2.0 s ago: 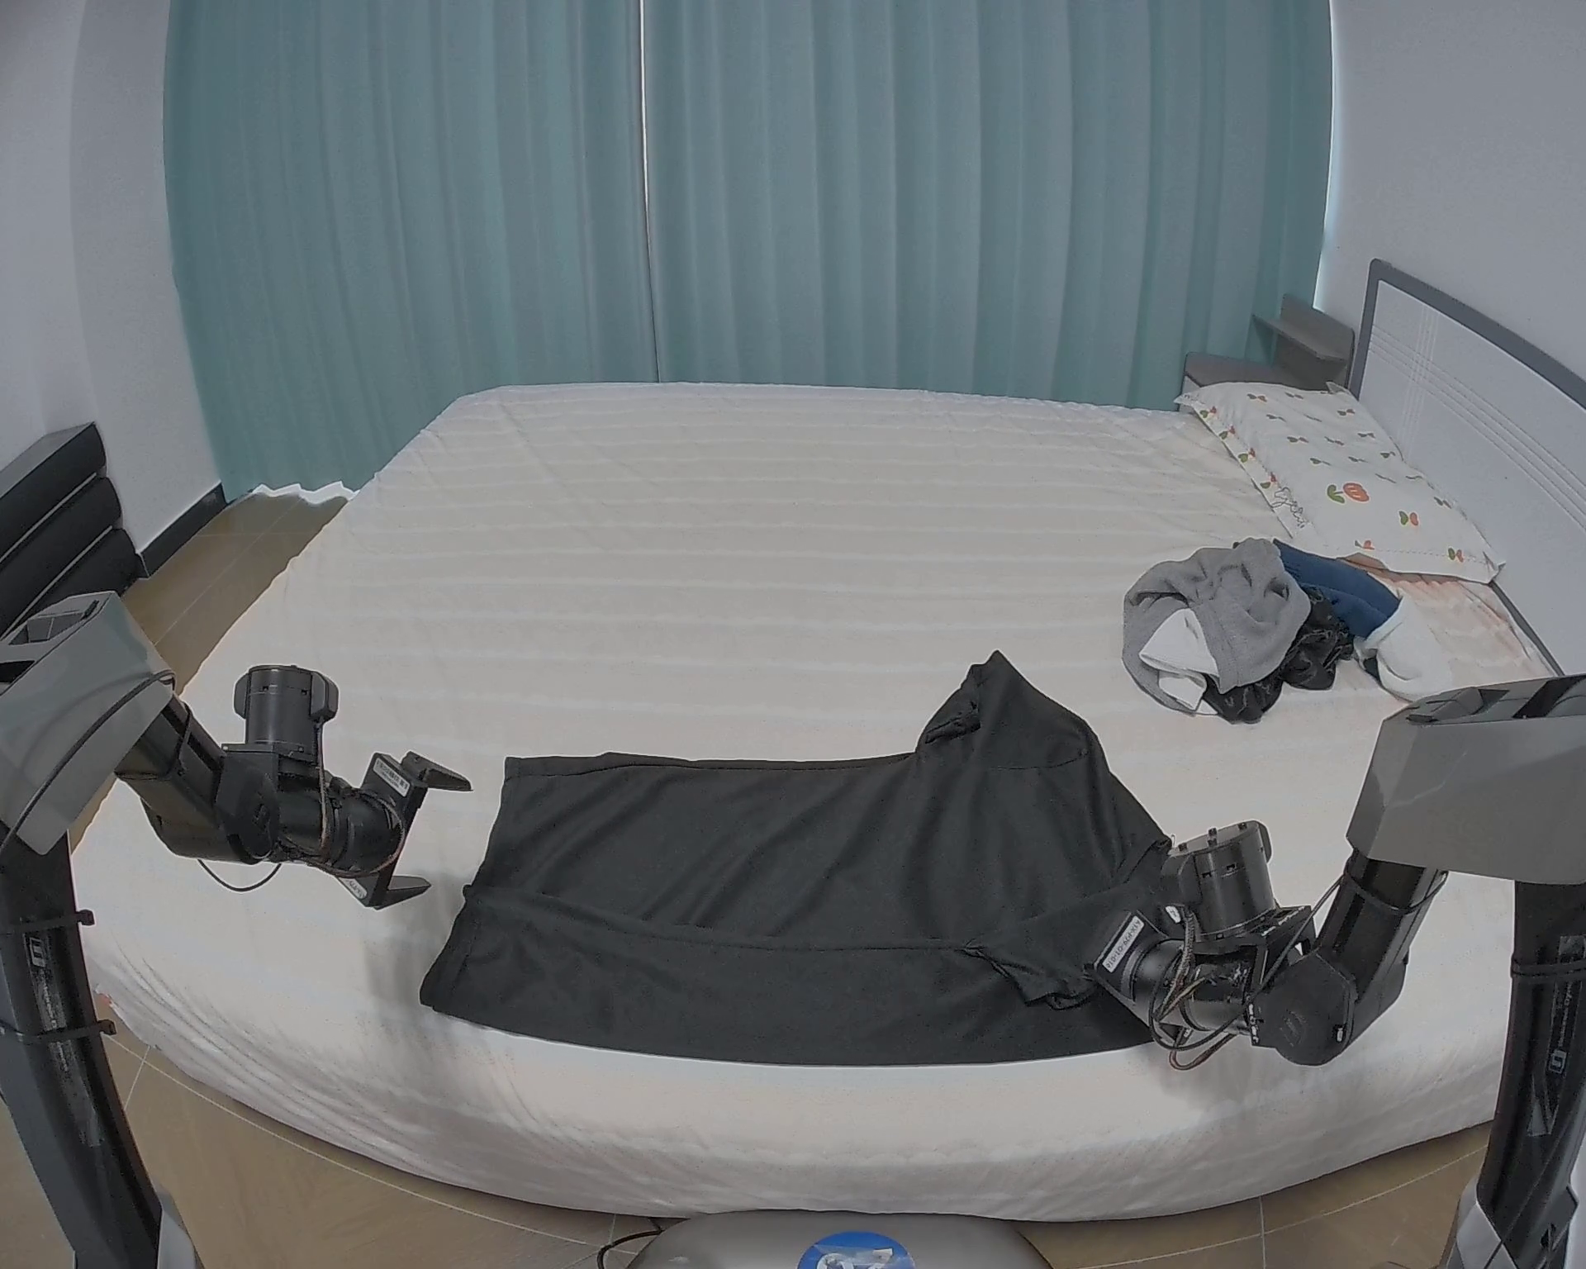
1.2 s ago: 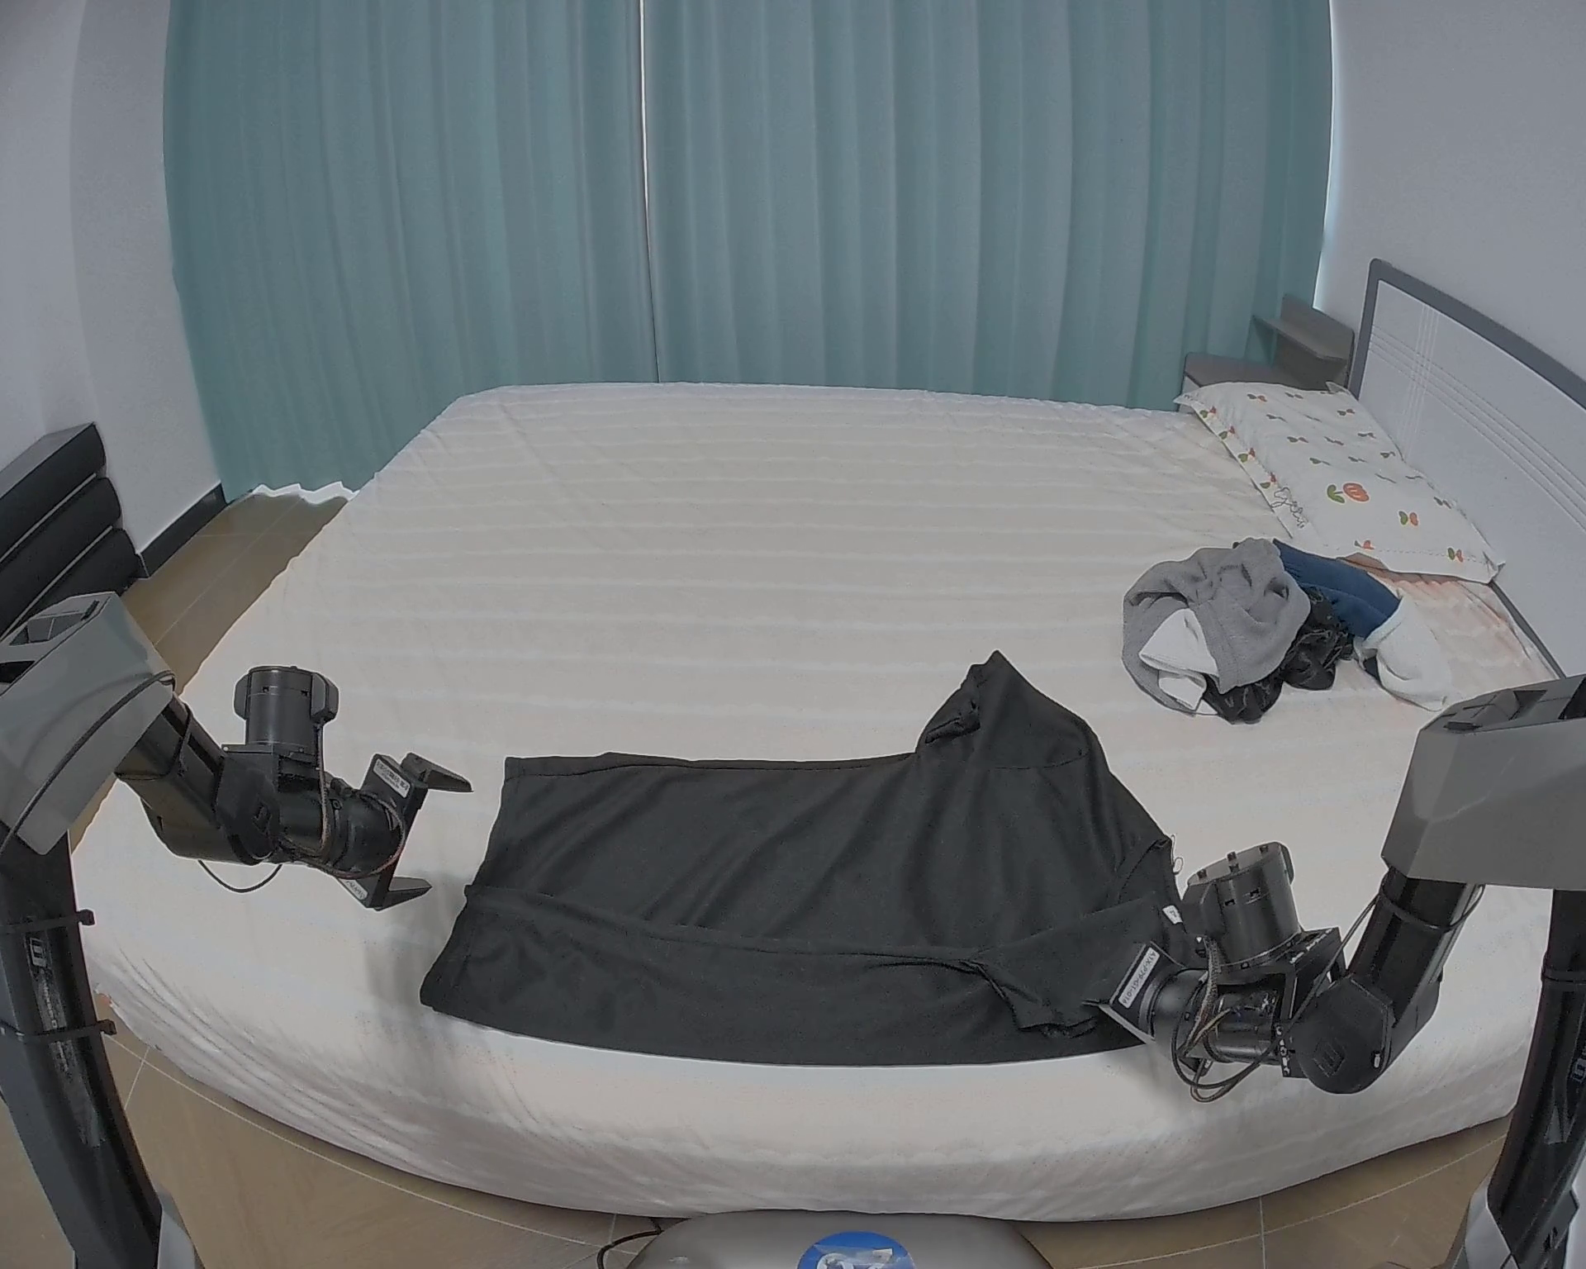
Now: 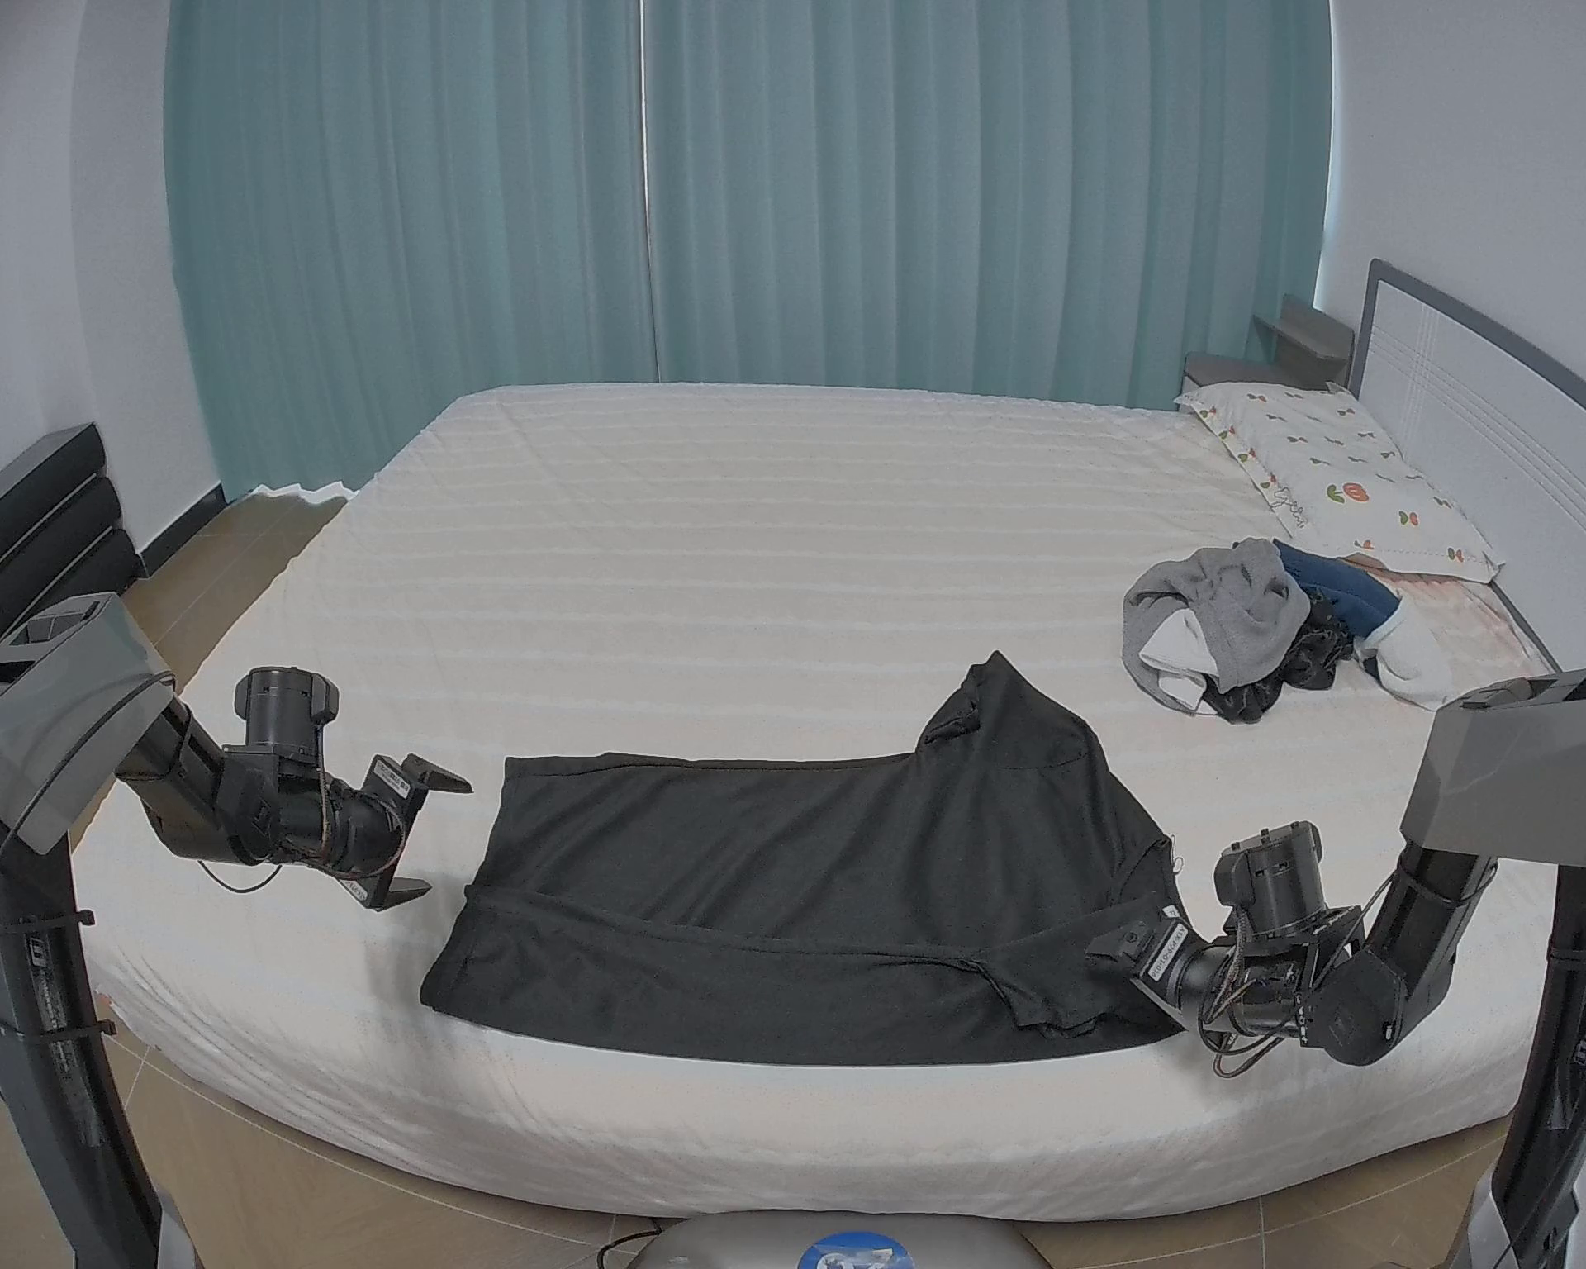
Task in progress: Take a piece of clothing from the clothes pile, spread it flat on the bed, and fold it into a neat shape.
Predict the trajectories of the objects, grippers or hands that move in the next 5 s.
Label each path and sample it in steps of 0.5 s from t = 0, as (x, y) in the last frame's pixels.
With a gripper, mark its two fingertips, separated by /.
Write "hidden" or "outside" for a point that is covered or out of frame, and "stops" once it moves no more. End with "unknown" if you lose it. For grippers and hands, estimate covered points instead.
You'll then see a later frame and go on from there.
black T-shirt: (857, 900) (857, 900) (857, 900) (857, 900) (857, 906) (857, 933) (857, 949) stops
robot's left gripper: (427, 881)/(466, 787) (428, 881)/(466, 787) (428, 882)/(466, 788) (428, 880)/(466, 787) (428, 878)/(466, 784) (428, 880)/(466, 786) (426, 853)/(464, 760) (460, 763)/(499, 675) (471, 798)/(531, 736) (493, 821)/(556, 762) (493, 826)/(557, 772)
robot's right gripper: (1097, 937)/(1170, 1002) (1107, 941)/(1174, 1002) (1144, 971)/(1148, 974) (1136, 945)/(1162, 970) (1116, 783)/(1158, 871) (1110, 801)/(1144, 884) (1110, 801)/(1142, 882) (1108, 811)/(1141, 891) (1099, 820)/(1136, 895) stops

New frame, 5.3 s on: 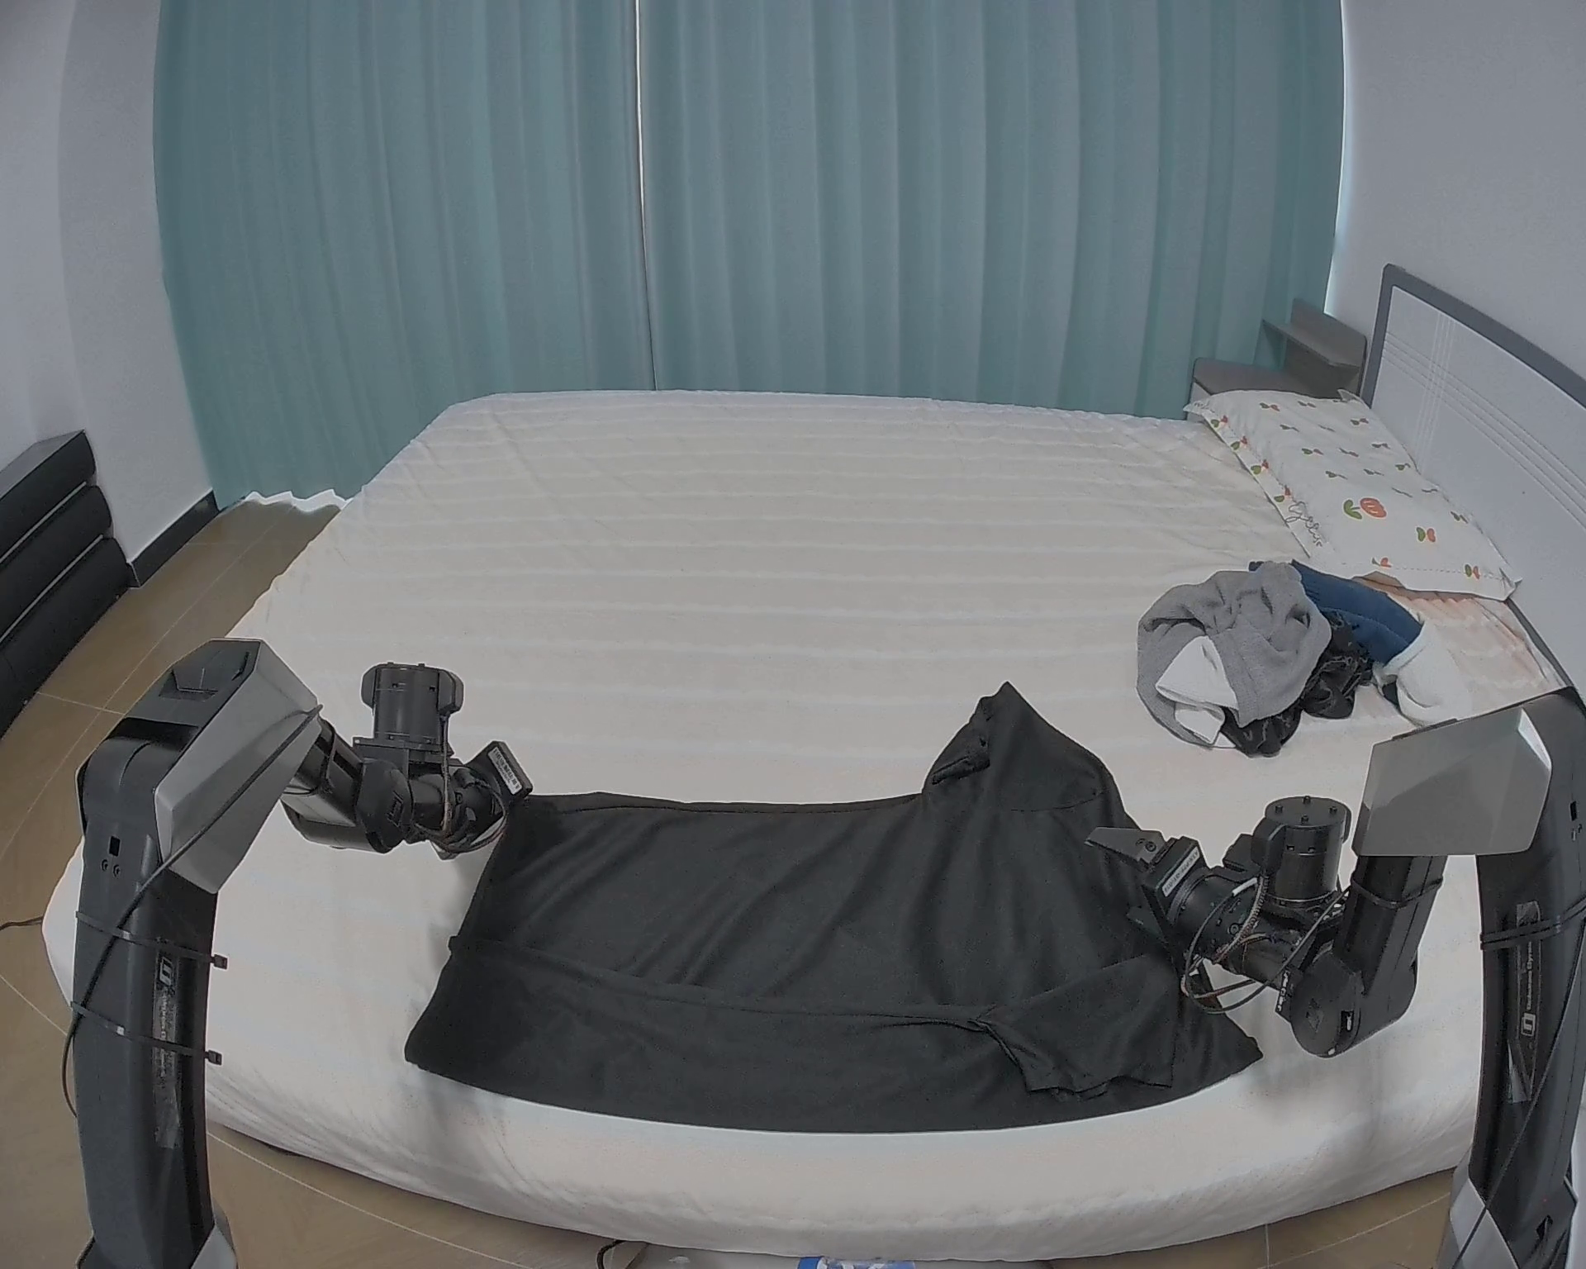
black T-shirt: (857, 949) (850, 944) (850, 944) (850, 944) (850, 944) (850, 942) (848, 932) (842, 925) (841, 930) (833, 919) (837, 943)
robot's left gripper: (514, 800)/(520, 795) (487, 773)/(491, 768) (493, 785)/(497, 780) (494, 787)/(498, 781) (494, 787)/(497, 782) (494, 787)/(497, 781) (484, 770)/(487, 764) (471, 763)/(475, 757) (476, 765)/(479, 759) (464, 712)/(467, 706) (464, 753)/(467, 747)
robot's right gripper: (1098, 827)/(1134, 901) (1098, 828)/(1135, 902) (1109, 788)/(1147, 862) (1081, 694)/(1144, 751) (1050, 723)/(1115, 762) (1094, 734)/(1098, 736) (1114, 693)/(1117, 696) (1130, 688)/(1132, 692) (1132, 716)/(1134, 719) (1149, 689)/(1151, 693) (1149, 741)/(1152, 744)

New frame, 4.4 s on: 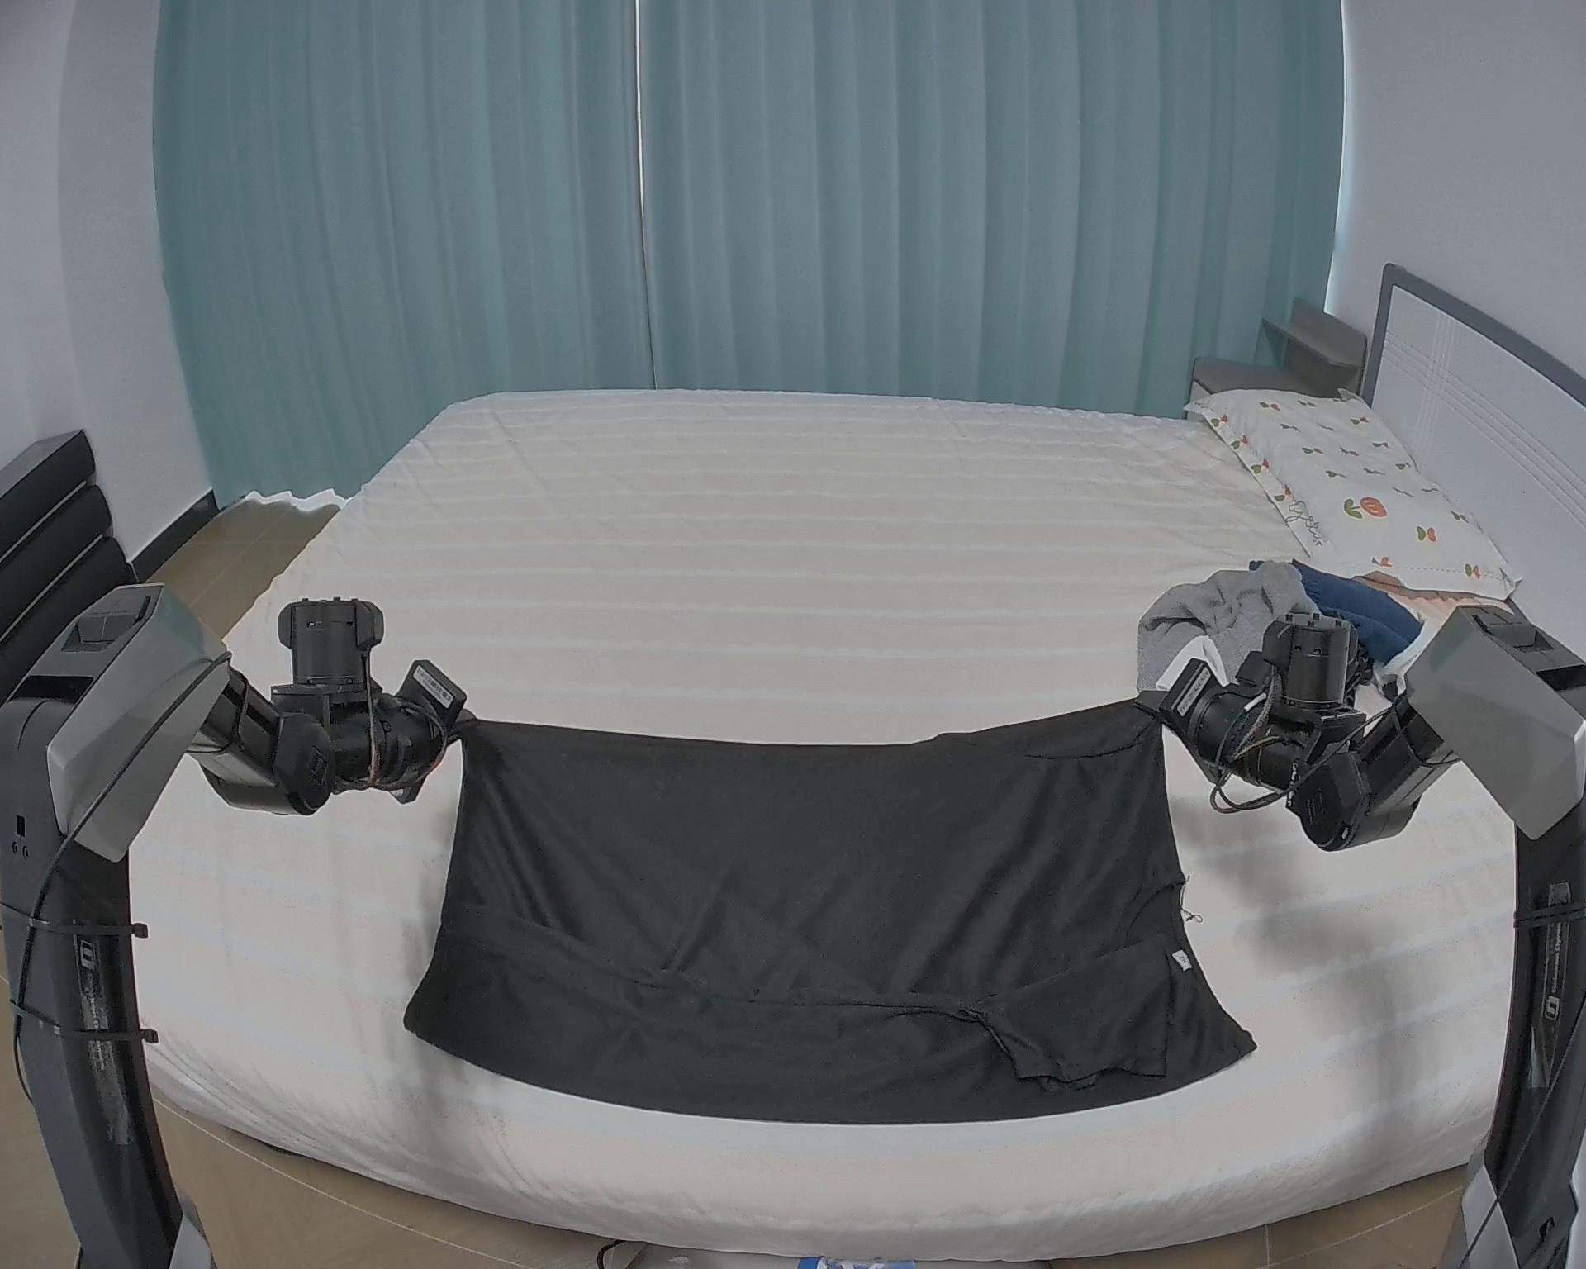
black T-shirt: (833, 915) (836, 938) (840, 962) stops
robot's left gripper: (466, 721)/(469, 715) (465, 746)/(468, 740) (454, 823)/(459, 818) (451, 915)/(457, 912) (403, 926)/(480, 873) (418, 826)/(481, 753) (459, 866)/(528, 805) (477, 879)/(536, 831) (487, 846)/(492, 841) (480, 834)/(485, 829) (480, 835)/(485, 830)
robot's right gripper: (1149, 689)/(1151, 693) (1147, 732)/(1149, 736) (1159, 823)/(1162, 825) (1157, 912)/(1161, 914) (1136, 863)/(1198, 909) (1137, 821)/(1190, 883) (1128, 827)/(1177, 894) (1124, 834)/(1175, 900) (1129, 829)/(1181, 895) (1119, 813)/(1174, 877) (1148, 837)/(1152, 842)

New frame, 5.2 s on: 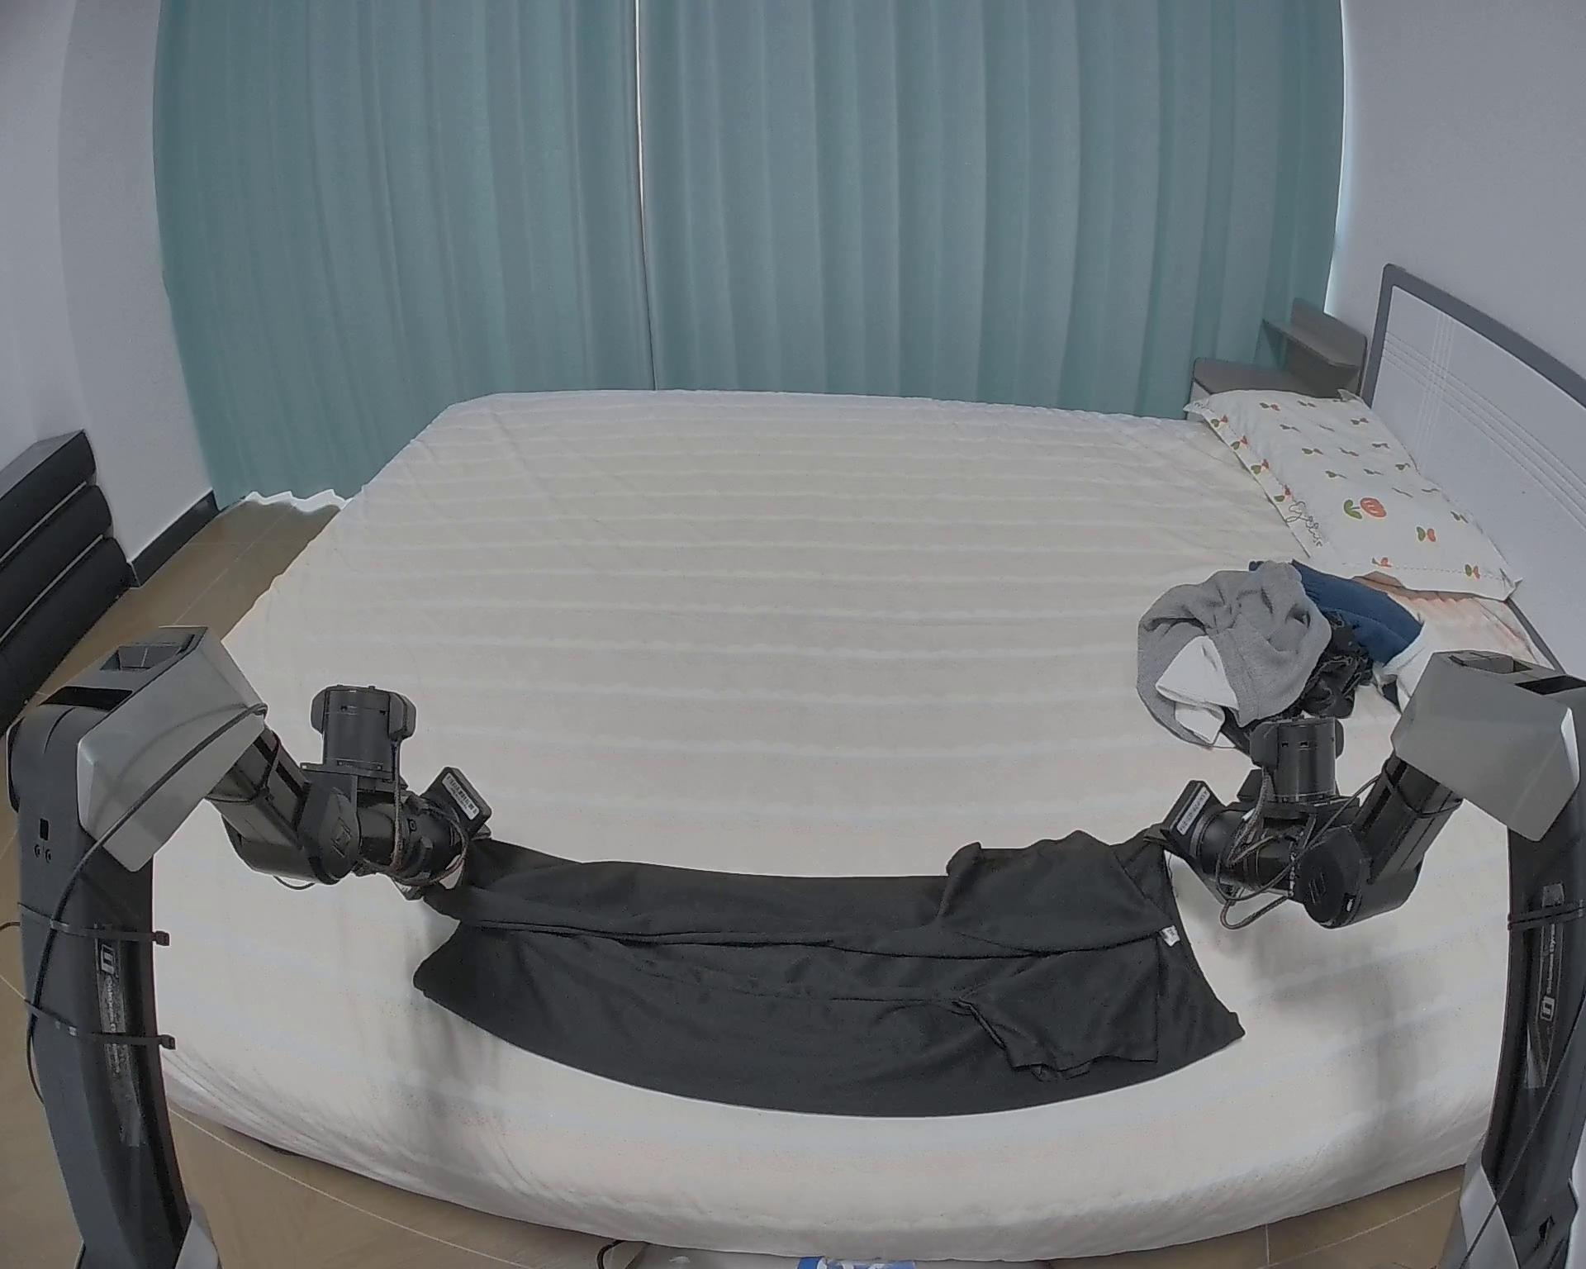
black T-shirt: (838, 969) (838, 972) (838, 972) (838, 965) (838, 936) stops
robot's left gripper: (480, 835)/(485, 830) (476, 842)/(490, 826) (409, 841)/(457, 757) (407, 930)/(457, 846) (420, 964)/(489, 896) (436, 944)/(475, 911) (430, 968)/(435, 964) (418, 984)/(422, 981) stops
robot's right gripper: (1155, 823)/(1159, 827) (1139, 804)/(1179, 852) (1168, 830)/(1222, 900) (1181, 871)/(1236, 944) (1169, 895)/(1228, 967) (1160, 897)/(1220, 968) (1155, 917)/(1219, 985) (1138, 941)/(1208, 1003) (1136, 948)/(1208, 1008) (1109, 971)/(1183, 1031) (1139, 993)/(1143, 997)

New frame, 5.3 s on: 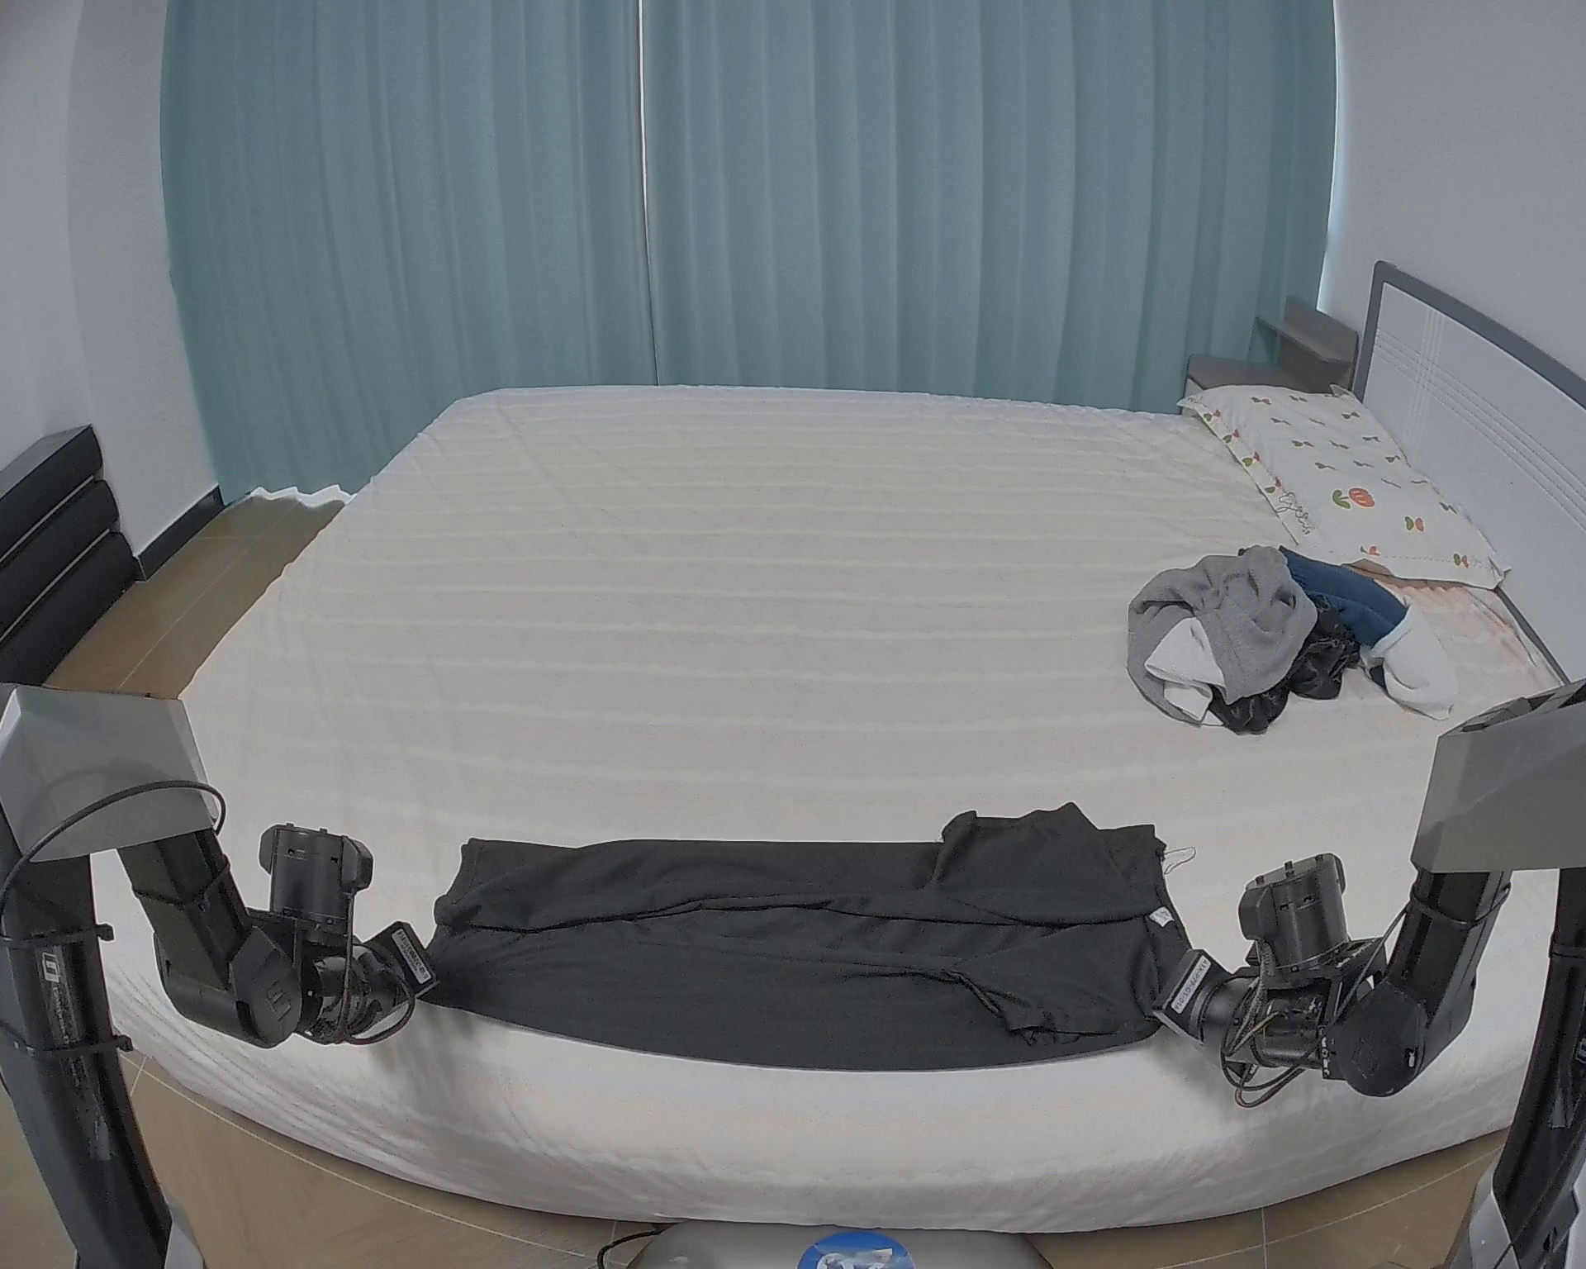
robot's left gripper: (407, 979)/(412, 976) (389, 1004)/(394, 1001) (352, 1024)/(429, 988) (364, 943)/(431, 868) (430, 958)/(504, 888) (447, 905)/(451, 901) (446, 873)/(449, 868) (416, 910)/(474, 835) (425, 921)/(472, 863) (439, 880)/(443, 875) (438, 872)/(441, 867)
robot's right gripper: (1157, 999)/(1161, 1003) (1173, 1030)/(1178, 1033) (1134, 1001)/(1209, 1051) (1172, 916)/(1239, 981) (1173, 901)/(1239, 968) (1159, 895)/(1226, 962) (1108, 891)/(1178, 954) (1092, 893)/(1162, 957) (1087, 891)/(1155, 959) (1074, 884)/(1145, 951) (1088, 891)/(1128, 928)

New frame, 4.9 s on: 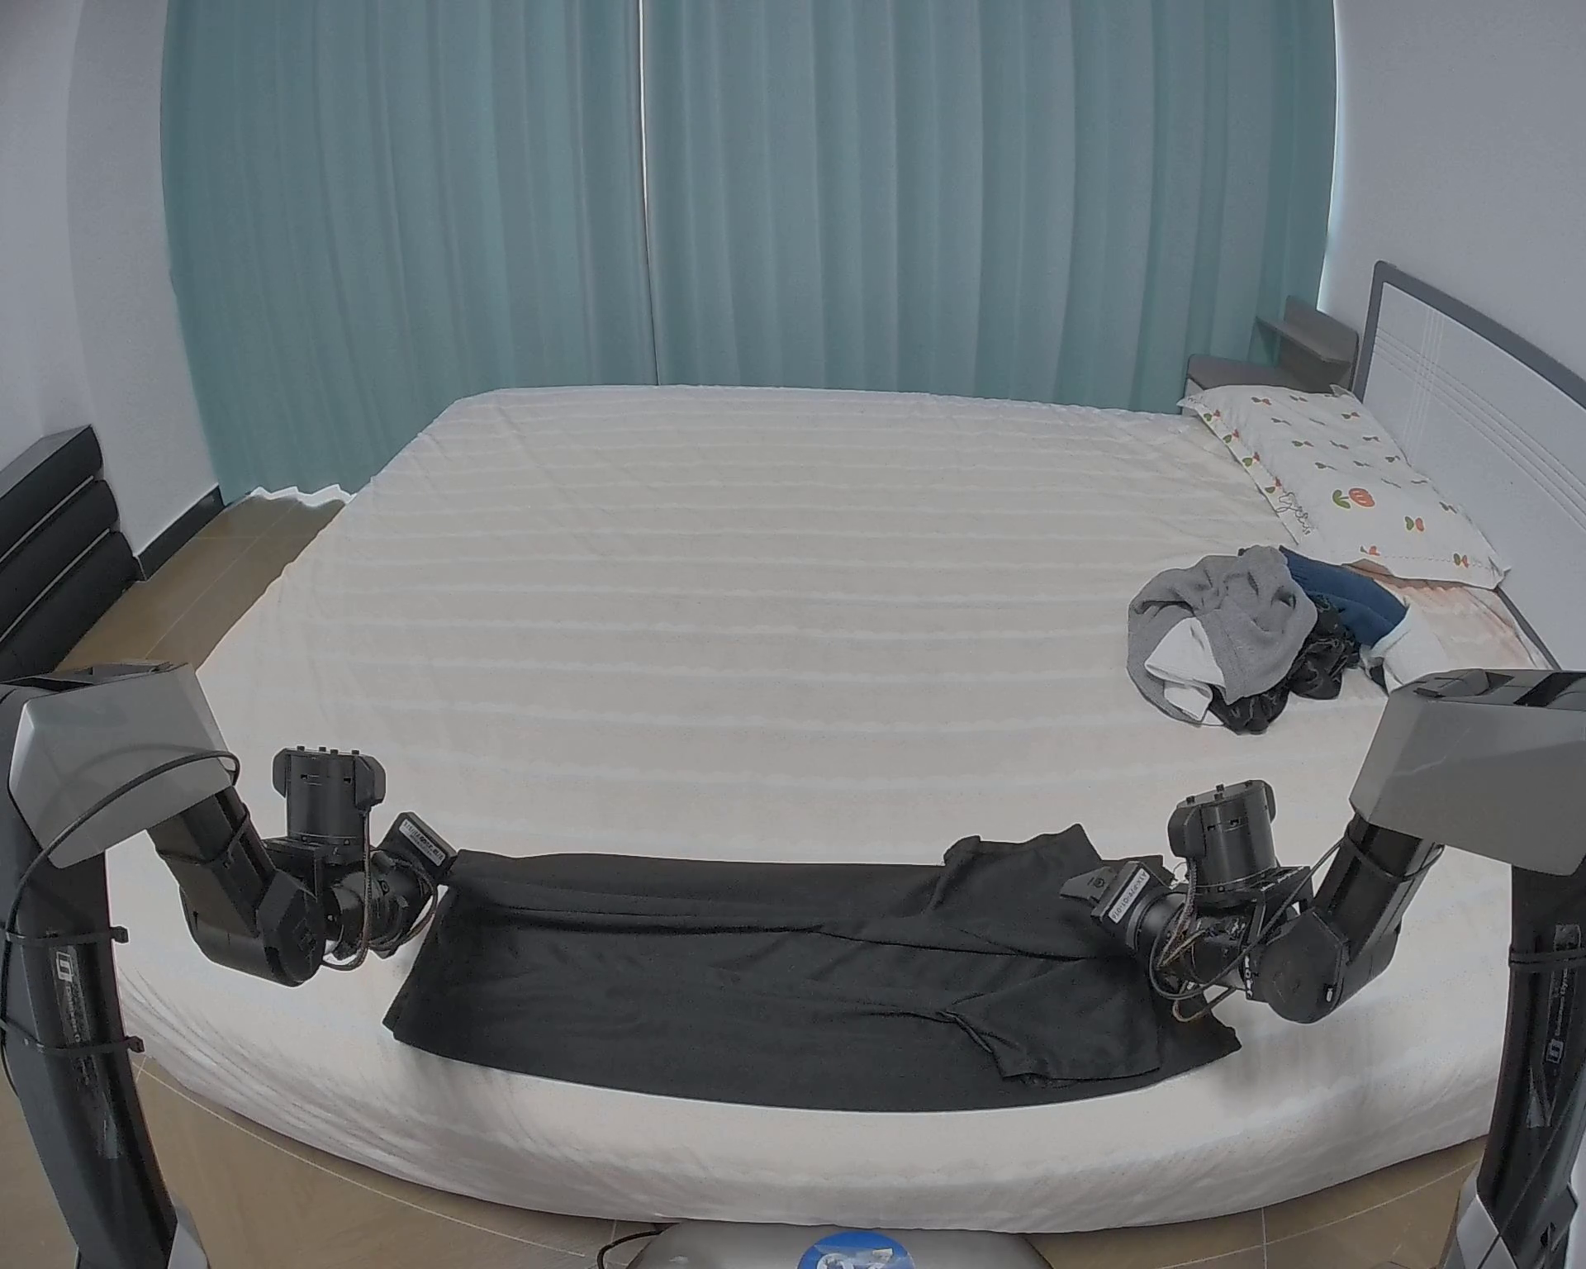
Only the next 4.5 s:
black T-shirt: (818, 972) (818, 972) (808, 932) (818, 969) stops
robot's left gripper: (438, 871)/(441, 867) (439, 859)/(442, 854) (441, 759)/(444, 754) (443, 867)/(448, 863) (434, 938)/(441, 934) (360, 912)/(438, 856) (402, 895)/(474, 841) (403, 917)/(475, 866) (400, 919)/(477, 880) (410, 927)/(490, 893)
robot's right gripper: (1073, 880)/(1135, 939) (1125, 878)/(1128, 882) (1137, 765)/(1139, 769) (1144, 880)/(1147, 884) (1135, 933)/(1146, 941) (1144, 883)/(1201, 953) (1180, 838)/(1217, 912) (1181, 889)/(1216, 963) stops

